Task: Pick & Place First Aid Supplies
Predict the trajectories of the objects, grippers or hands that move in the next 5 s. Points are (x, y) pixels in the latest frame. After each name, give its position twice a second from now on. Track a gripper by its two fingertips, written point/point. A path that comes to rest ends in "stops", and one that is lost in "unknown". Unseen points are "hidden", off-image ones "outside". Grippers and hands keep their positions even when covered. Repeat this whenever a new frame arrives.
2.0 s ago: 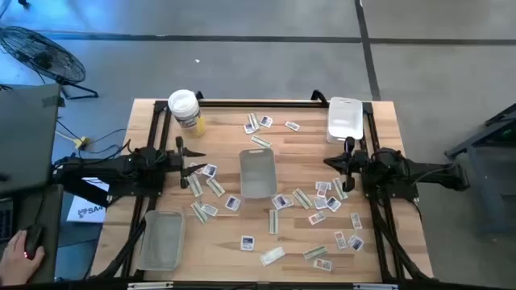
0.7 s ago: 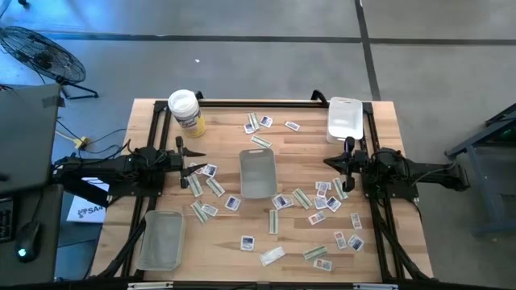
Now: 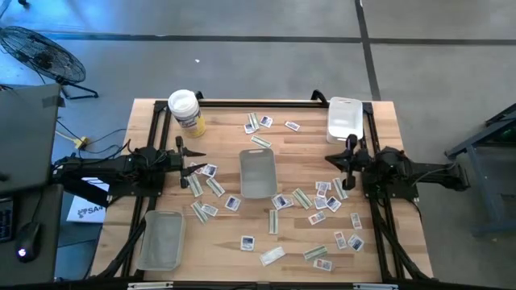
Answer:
square blue-and-white packet: (321, 203) (321, 203) (321, 203) (321, 203) (321, 203) (321, 203) (321, 203) (321, 203) (322, 204) (325, 207) (329, 210)
robot's right gripper: (325, 157)/(325, 157) (333, 143)/(333, 143) (322, 149)/(322, 149) (308, 161)/(308, 161) (319, 180)/(320, 176) (326, 183)/(330, 179) (324, 185)/(327, 181) (324, 187)/(326, 185) (325, 187)/(325, 187) (333, 193)/(333, 193) (335, 196)/(337, 194)

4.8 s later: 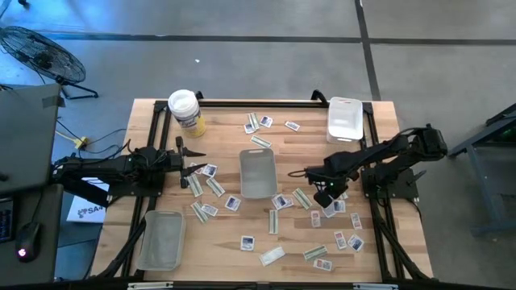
robot's right gripper: (336, 196)/(336, 195) (335, 198)/(339, 194) (333, 200)/(337, 196) (330, 201)/(336, 199) (335, 199)/(340, 196) (332, 193)/(338, 190) (331, 200)/(337, 198) (330, 200)/(336, 199) (329, 201)/(335, 199) stops

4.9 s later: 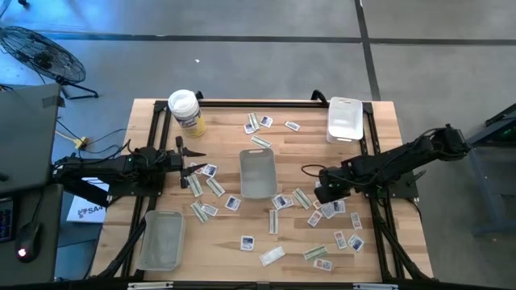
small red-and-white packet: (319, 203) (319, 203) (319, 202) (318, 202) hidden hidden hidden (322, 193) (322, 192) hidden hidden
robot's right gripper: (327, 201)/(332, 199) (322, 201)/(327, 199) (324, 201)/(328, 199) (328, 199)/(328, 199) (332, 189)/(332, 189) (333, 194)/(335, 193) (329, 191)/(333, 187) (330, 191)/(333, 188) (332, 189)/(332, 189) (325, 174)/(325, 173) (345, 121)/(345, 121)

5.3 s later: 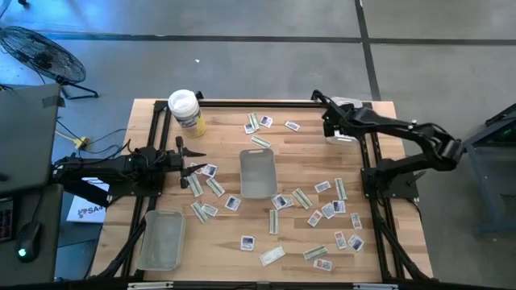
robot's right gripper: (348, 125)/(348, 125) (346, 127)/(349, 127) (329, 143)/(333, 141) (325, 182)/(330, 180) (325, 182)/(330, 180) (327, 185)/(330, 184) (330, 185)/(331, 184) (331, 178)/(331, 178) (338, 141)/(338, 141) (349, 122)/(350, 122) (346, 129)/(350, 128)

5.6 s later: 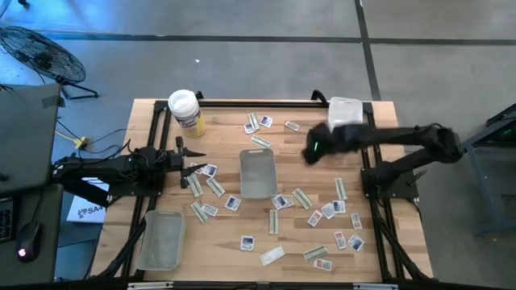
robot's right gripper: (313, 151)/(318, 149) (306, 215)/(308, 213) (312, 224)/(316, 220) (313, 223)/(317, 219) (314, 220)/(316, 219) (314, 212)/(314, 212) (319, 196)/(319, 196) (330, 149)/(330, 149) (343, 132)/(343, 132) (346, 131)/(351, 128) (332, 152)/(335, 149)

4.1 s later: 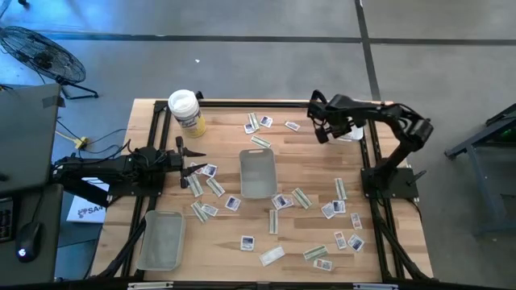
robot's right gripper: (345, 133)/(346, 132) (345, 131)/(349, 128) (332, 162)/(336, 159) (341, 197)/(345, 193) (343, 219)/(348, 211) (351, 218)/(360, 215) (357, 215)/(365, 212) (355, 217)/(363, 214) (346, 218)/(353, 216) (352, 217)/(359, 215) (352, 218)/(357, 217)

